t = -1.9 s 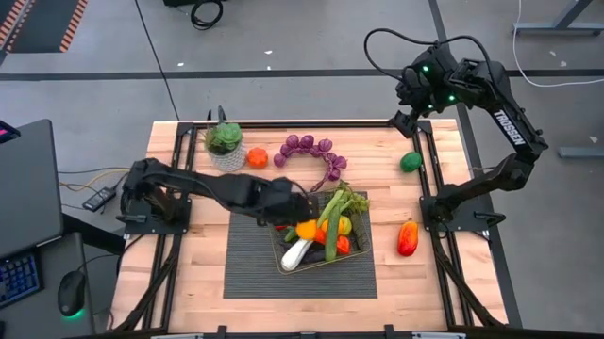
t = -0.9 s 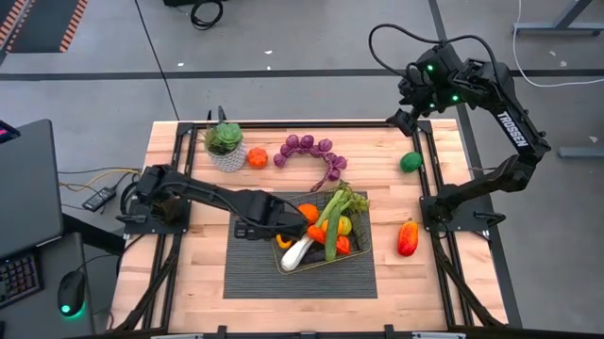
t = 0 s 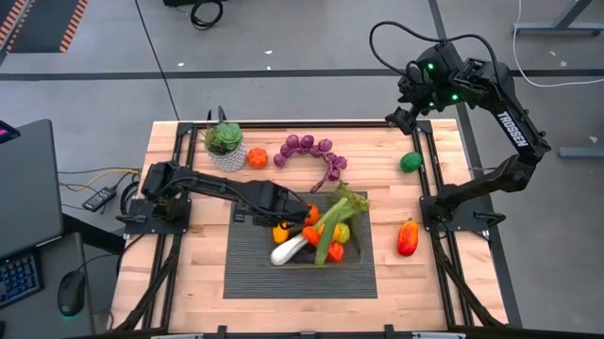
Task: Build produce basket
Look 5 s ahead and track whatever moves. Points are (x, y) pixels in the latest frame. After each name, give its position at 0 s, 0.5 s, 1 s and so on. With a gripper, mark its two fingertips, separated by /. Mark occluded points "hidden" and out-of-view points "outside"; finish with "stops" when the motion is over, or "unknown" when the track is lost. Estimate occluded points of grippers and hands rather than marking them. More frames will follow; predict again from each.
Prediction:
dark green cucumber: (359, 236) (364, 252) stops
light green cucumber: (326, 238) (322, 246) (323, 244) (323, 244) (323, 244) (322, 244) (322, 245) (315, 245) stops
robot's left gripper: (265, 222)/(265, 222) (263, 221)/(265, 221) (262, 225)/(263, 225) (260, 223)/(264, 223) (260, 203)/(270, 207) (268, 181)/(277, 186) (272, 177)/(281, 182) (273, 177)/(282, 181) (273, 176)/(283, 180) (270, 169)/(280, 174) (269, 169)/(279, 174)
robot's right gripper: (385, 119)/(397, 103) (385, 120)/(397, 104) (386, 118)/(398, 102) (389, 125)/(401, 111) (389, 162)/(405, 153) (357, 192)/(370, 184) (352, 205)/(361, 190) (347, 198)/(355, 186) (352, 193)/(355, 188) (356, 177)/(357, 176) (364, 202)/(369, 193)

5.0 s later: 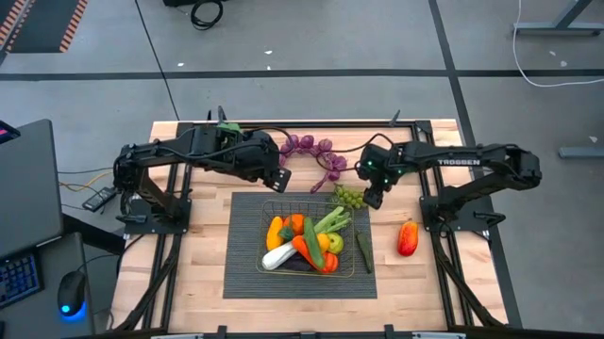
green grape bunch: (350, 197) (347, 197) (345, 197) (343, 197) (343, 197) (343, 197) (343, 197) (344, 196) (344, 190) (341, 173) (340, 185)
robot's left gripper: (269, 169)/(279, 174) (269, 169)/(279, 173) (269, 169)/(279, 173) (269, 169)/(279, 174) (269, 169)/(279, 174) (271, 169)/(281, 173) (272, 170)/(282, 173) (272, 170)/(282, 173) (271, 170)/(281, 173) (271, 169)/(281, 174) (268, 155)/(278, 159)
robot's right gripper: (364, 202)/(369, 193) (354, 202)/(360, 190) (355, 200)/(360, 192) (350, 179)/(351, 178) (353, 186)/(356, 179) (354, 198)/(357, 186) (345, 200)/(347, 188) (345, 202)/(347, 191) (351, 188)/(351, 188) (350, 169)/(350, 169) (345, 178)/(345, 178)

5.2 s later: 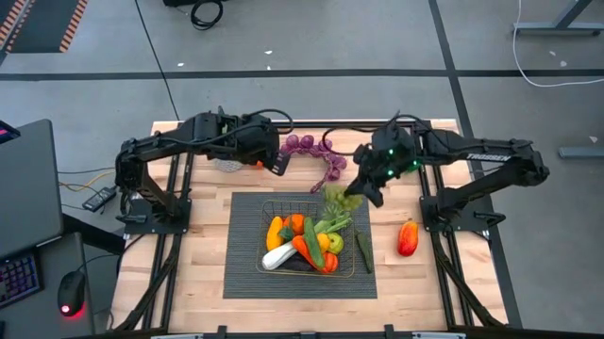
green grape bunch: (341, 200) (330, 215) (324, 225) (327, 222) stops
robot's left gripper: (267, 151)/(277, 156) (269, 150)/(278, 156) (265, 157)/(274, 163) (260, 158)/(270, 165) (261, 155)/(270, 162) (260, 155)/(270, 162) (260, 155)/(270, 162) (260, 155)/(270, 162) (260, 158)/(270, 165) (255, 190)/(263, 199) (252, 202)/(261, 210)
robot's right gripper: (345, 194)/(345, 193) (335, 208)/(336, 207) (323, 217)/(326, 209) (352, 198)/(365, 188) (343, 200)/(352, 186) (335, 209)/(342, 195) (333, 204)/(341, 190) (344, 208)/(353, 196) (370, 224)/(382, 212) (369, 260)/(381, 249) (365, 255)/(376, 244)

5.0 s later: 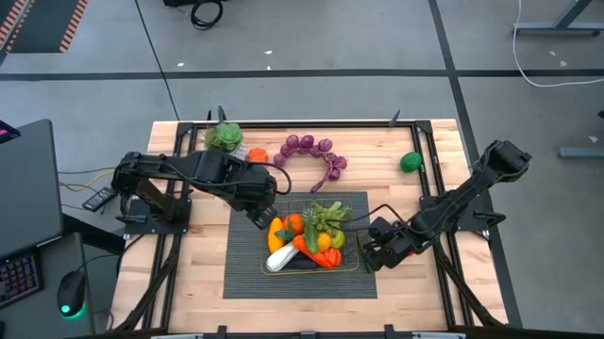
dark green cucumber: (364, 252) (364, 252) (364, 250) (369, 249) (372, 251) (370, 249) (374, 243) (380, 234) (372, 223) (363, 220) (351, 230)
robot's left gripper: (252, 202)/(261, 210) (266, 223)/(275, 228) (294, 220)/(303, 225) (303, 210)/(311, 213) (306, 223)/(314, 227) (297, 228)/(305, 233) (291, 231)/(299, 237) (286, 227)/(295, 232) (281, 223)/(289, 230) (266, 212)/(270, 222) (261, 204)/(265, 214)
robot's right gripper: (365, 255)/(376, 244) (364, 245)/(373, 237) (363, 241)/(366, 239) (370, 252)/(371, 251) (374, 253)/(376, 250) (374, 257)/(381, 245) (384, 250)/(386, 247) (383, 241)/(385, 239) (375, 224)/(376, 222) (365, 228)/(364, 226) (354, 242)/(354, 239)

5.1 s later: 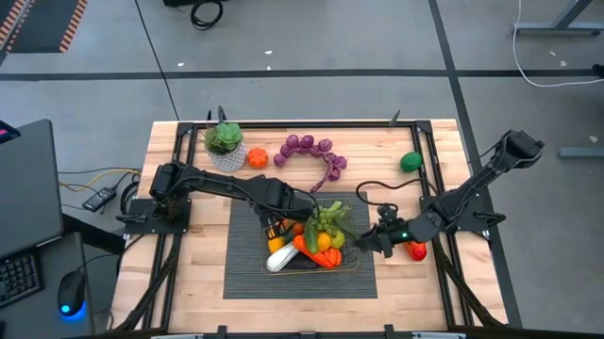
dark green cucumber: (348, 232) (338, 245) stops
robot's left gripper: (261, 203)/(265, 213) (263, 195)/(267, 205) (260, 191)/(265, 200) (262, 204)/(266, 214) (276, 151)/(283, 160) (275, 111)/(285, 123) (271, 98)/(284, 112) (271, 98)/(284, 113) (271, 103)/(285, 118) stops
robot's right gripper: (353, 243)/(354, 240) (347, 245)/(348, 240) (347, 250)/(349, 245) (349, 247)/(348, 241) (333, 202)/(332, 196) (341, 146)/(351, 138) (380, 140)/(401, 140) (387, 159)/(410, 161) (395, 155)/(419, 158) (398, 164)/(420, 168) (399, 157)/(420, 163)

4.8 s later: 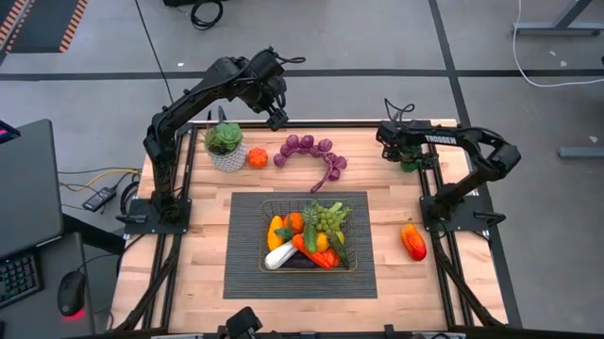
green lime: (411, 162) (403, 161) (394, 167) (373, 163) (355, 186) (339, 203) (335, 223) (342, 227) (341, 241) stops
robot's left gripper: (269, 106)/(282, 121) (273, 113)/(285, 129) (275, 117)/(287, 133) (268, 124)/(284, 137) (270, 148)/(289, 158) (289, 164)/(308, 175) (289, 171)/(307, 181) (288, 166)/(305, 178) (294, 134)/(310, 147) (291, 124)/(304, 138) (293, 134)/(304, 149)
robot's right gripper: (400, 161)/(422, 166) (396, 157)/(413, 163) (385, 166)/(400, 168) (362, 161)/(376, 161) (343, 184)/(351, 179) (332, 213)/(336, 202) (323, 222)/(331, 206) (354, 219)/(367, 206) (386, 229)/(406, 220) (397, 245)/(420, 238) (401, 251)/(422, 243)

